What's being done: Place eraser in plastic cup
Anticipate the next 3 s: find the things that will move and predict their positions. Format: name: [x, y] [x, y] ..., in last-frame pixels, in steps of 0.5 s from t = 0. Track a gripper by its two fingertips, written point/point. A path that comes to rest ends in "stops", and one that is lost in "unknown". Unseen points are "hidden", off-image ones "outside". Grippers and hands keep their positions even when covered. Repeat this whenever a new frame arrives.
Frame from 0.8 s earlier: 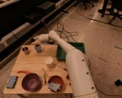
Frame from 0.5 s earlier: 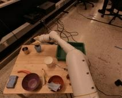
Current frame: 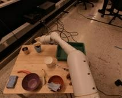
robot's right gripper: [34, 41]/[35, 41] [34, 42]/[35, 41] [34, 42]/[34, 41] [34, 42]/[34, 42] [34, 42]/[34, 42] [34, 44]/[35, 40] [33, 46]/[37, 38]

